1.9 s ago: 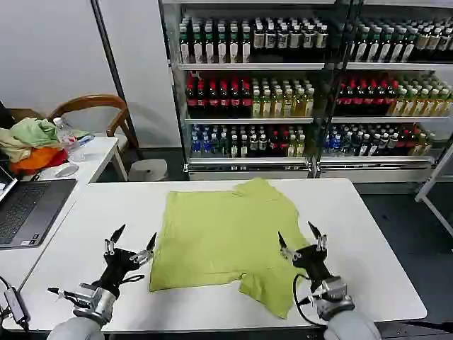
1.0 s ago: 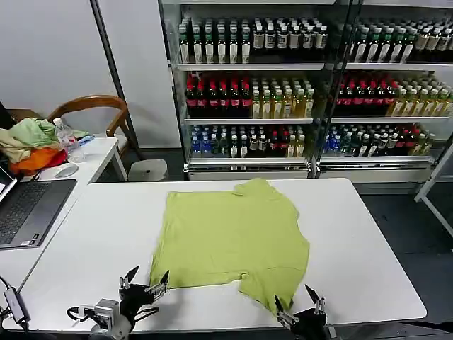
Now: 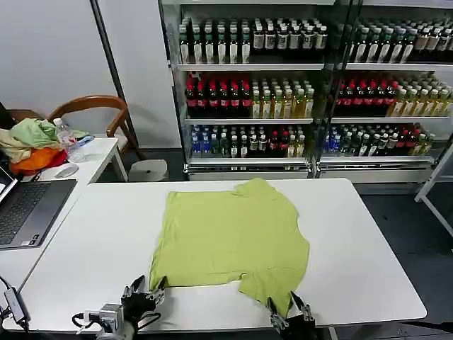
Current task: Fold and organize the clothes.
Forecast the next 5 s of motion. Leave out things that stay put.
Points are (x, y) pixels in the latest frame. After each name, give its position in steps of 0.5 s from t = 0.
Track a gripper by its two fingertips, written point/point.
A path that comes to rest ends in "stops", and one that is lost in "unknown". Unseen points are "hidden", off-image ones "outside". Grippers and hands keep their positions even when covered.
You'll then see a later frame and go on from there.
lime green T-shirt: (231, 240) (232, 239) (232, 241) (233, 251) (232, 256) (232, 245) (232, 240) (231, 237) stops
robot's left gripper: (156, 282)/(157, 282) (163, 280)/(164, 281) (161, 275)/(162, 275) (154, 288)/(155, 288) (149, 292)/(150, 293) (155, 265)/(156, 265) (163, 250)/(164, 250) (167, 243)/(168, 244) (153, 241)/(174, 245) (148, 248)/(171, 252) (157, 254)/(166, 255)
robot's right gripper: (278, 299)/(278, 299) (276, 296)/(276, 296) (280, 295)/(280, 295) (287, 306)/(287, 306) (289, 295)/(289, 295) (286, 265)/(286, 265) (286, 247)/(286, 247) (283, 243)/(283, 243) (275, 249)/(297, 241) (282, 257)/(306, 250) (296, 265)/(296, 265)

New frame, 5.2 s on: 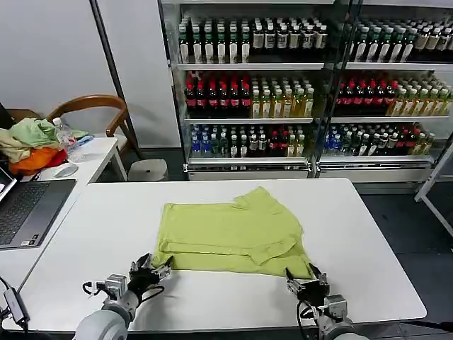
lime green T-shirt: (231, 236) (230, 244) (228, 252) (227, 259) (226, 263) (226, 266) stops
robot's left gripper: (163, 257)/(164, 257) (166, 261)/(166, 261) (159, 272)/(160, 272) (137, 288)/(161, 293) (131, 279)/(157, 285) (135, 247)/(159, 252) (142, 223)/(164, 227) (144, 224)/(165, 228) (152, 229)/(163, 231) (160, 230)/(161, 230) (161, 229)/(163, 229)
robot's right gripper: (296, 266)/(296, 266) (295, 270)/(295, 270) (296, 278)/(296, 278) (282, 296)/(308, 288) (285, 283)/(312, 274) (274, 239)/(298, 233) (255, 210)/(276, 205) (246, 204)/(265, 200) (252, 207)/(252, 207) stops

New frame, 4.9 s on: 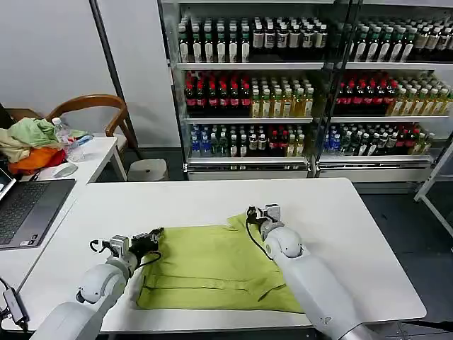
lime green T-shirt: (226, 266) (225, 270) (224, 274) (223, 278) (223, 279) (223, 280) (223, 280) (224, 280) (222, 280) (211, 279) (198, 277)
robot's left gripper: (162, 229)/(163, 230) (162, 231)/(163, 231) (163, 242)/(164, 242) (156, 255)/(157, 255) (152, 261)/(154, 261) (144, 262)/(167, 268) (142, 257)/(166, 260) (137, 270)/(163, 268) (153, 276)/(155, 276) (156, 275)/(157, 275) (112, 261)/(113, 261)
robot's right gripper: (251, 210)/(251, 210) (256, 209)/(256, 209) (262, 222)/(262, 222) (269, 239)/(269, 239) (275, 248)/(275, 248) (265, 255)/(288, 249) (270, 252)/(294, 246) (273, 247)/(298, 240) (275, 246)/(301, 240) (277, 245)/(303, 238) (279, 242)/(305, 236)

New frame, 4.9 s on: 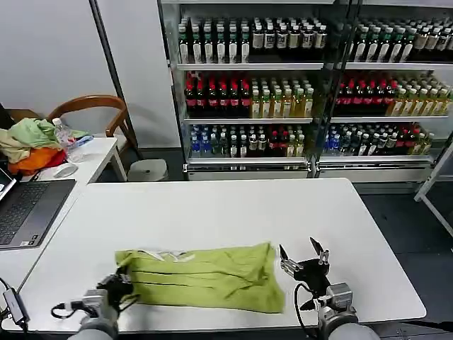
lime green T-shirt: (202, 278) (181, 274) (160, 271) (169, 272) (171, 272) (172, 273) (172, 273) (172, 273) (173, 273) (170, 272) (160, 268)
robot's left gripper: (126, 264)/(127, 264) (62, 250)/(63, 249) (123, 241)/(125, 241) (181, 253)/(183, 254) (187, 252)/(212, 260) (164, 241)/(190, 246) (134, 253)/(158, 253) (131, 261)/(152, 259) (146, 265)/(147, 265) (149, 261)/(150, 260) (103, 244)/(104, 244)

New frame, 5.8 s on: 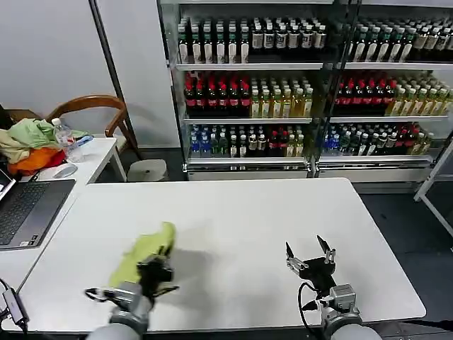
lime green T-shirt: (144, 263) (187, 262) (205, 262) (208, 262) (208, 262) (209, 261) (212, 259) (225, 252) (238, 245) (246, 241) (249, 241)
robot's left gripper: (170, 244)/(172, 245) (201, 235)/(227, 240) (204, 217)/(231, 220) (132, 212)/(160, 214) (111, 216)/(140, 217) (105, 219)/(134, 220) (104, 221)/(133, 221) (103, 222)/(132, 222) (105, 223)/(134, 224) (106, 224)/(135, 224) (114, 218)/(143, 219)
robot's right gripper: (286, 241)/(312, 235) (284, 238)/(310, 231) (279, 234)/(305, 228) (251, 249)/(275, 245) (241, 263)/(246, 262) (237, 268)/(237, 268) (240, 255)/(240, 255) (254, 236)/(254, 236) (269, 233)/(269, 233) (263, 232)/(285, 231) (277, 228)/(299, 224)

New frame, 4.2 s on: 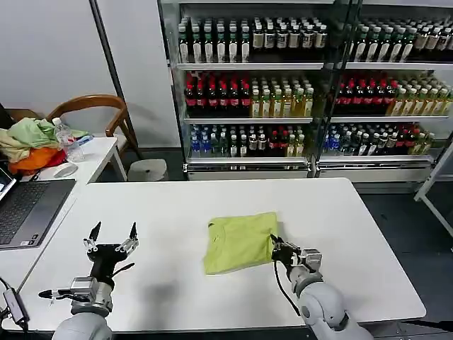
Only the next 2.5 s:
robot's left gripper: (106, 224)/(135, 224) (108, 222)/(137, 223) (119, 214)/(147, 216) (125, 206)/(153, 211) (136, 199)/(163, 205) (141, 194)/(167, 199)
robot's right gripper: (271, 234)/(271, 234) (266, 233)/(288, 232) (287, 217)/(311, 213) (307, 199)/(332, 194) (316, 199)/(341, 195) (316, 199)/(342, 194)

